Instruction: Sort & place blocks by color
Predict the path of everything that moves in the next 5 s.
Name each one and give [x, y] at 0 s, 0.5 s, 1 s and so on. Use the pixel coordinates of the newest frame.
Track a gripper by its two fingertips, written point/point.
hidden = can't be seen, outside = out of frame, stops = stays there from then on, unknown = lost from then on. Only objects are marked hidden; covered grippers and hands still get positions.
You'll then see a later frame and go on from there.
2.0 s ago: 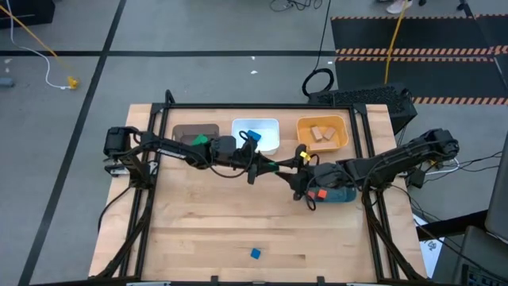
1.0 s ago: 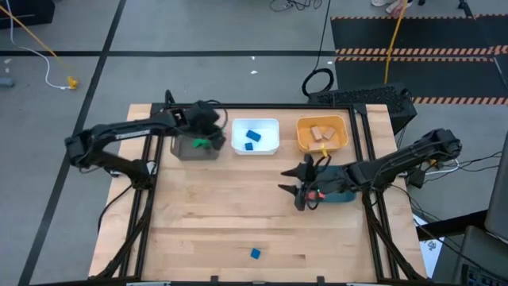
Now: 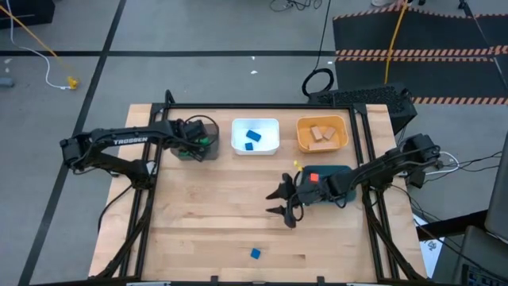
robot's left gripper: [189, 144]/[195, 149] [217, 149]/[222, 154] [231, 176]/[233, 183] [230, 196]/[232, 204] [232, 194]/[234, 201] stops
robot's right gripper: [266, 208]/[266, 198] [263, 219]/[261, 208] [258, 235]/[256, 223] [260, 255]/[256, 244] [265, 258]/[259, 247] [260, 253]/[254, 242] [256, 254]/[251, 244] [256, 262]/[250, 252] [254, 262]/[251, 257] [252, 259]/[251, 256] [249, 251]/[248, 249]

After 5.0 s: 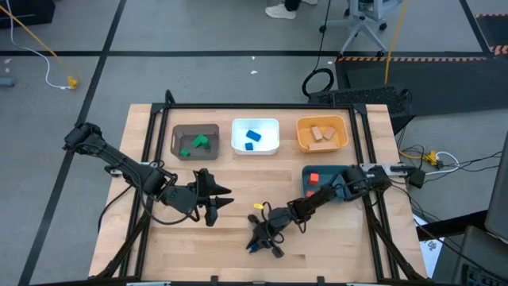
blue cube: [254, 247] [252, 219] [250, 191] hidden [268, 131] [267, 133] [267, 136] [267, 139] [269, 144] stops
robot's left gripper: [232, 192]/[234, 200] [232, 192]/[234, 200] [232, 192]/[234, 200] [231, 192]/[233, 200] [233, 185]/[235, 193] [233, 181]/[236, 189] [234, 181]/[236, 189] [234, 181]/[236, 189] [234, 181]/[236, 189] [234, 181]/[236, 189] [221, 175]/[224, 183]
robot's right gripper: [249, 251]/[248, 249] [244, 219]/[243, 217] [243, 195]/[244, 193] [252, 154]/[253, 152] [260, 131]/[261, 129] [263, 127]/[264, 125] [261, 130]/[262, 128] [261, 135]/[262, 133] [261, 136]/[262, 134] [259, 138]/[264, 132] [270, 135]/[274, 128]

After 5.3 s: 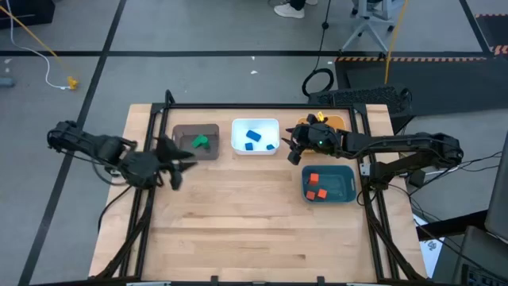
robot's left gripper: [197, 156]/[200, 164] [172, 140]/[176, 145] [189, 160]/[192, 165] [204, 173]/[205, 179] stops
robot's right gripper: [281, 137]/[285, 130] [286, 141]/[290, 134] [287, 145]/[290, 139] [288, 149]/[291, 141] [288, 162]/[290, 154] [298, 166]/[299, 158] stops

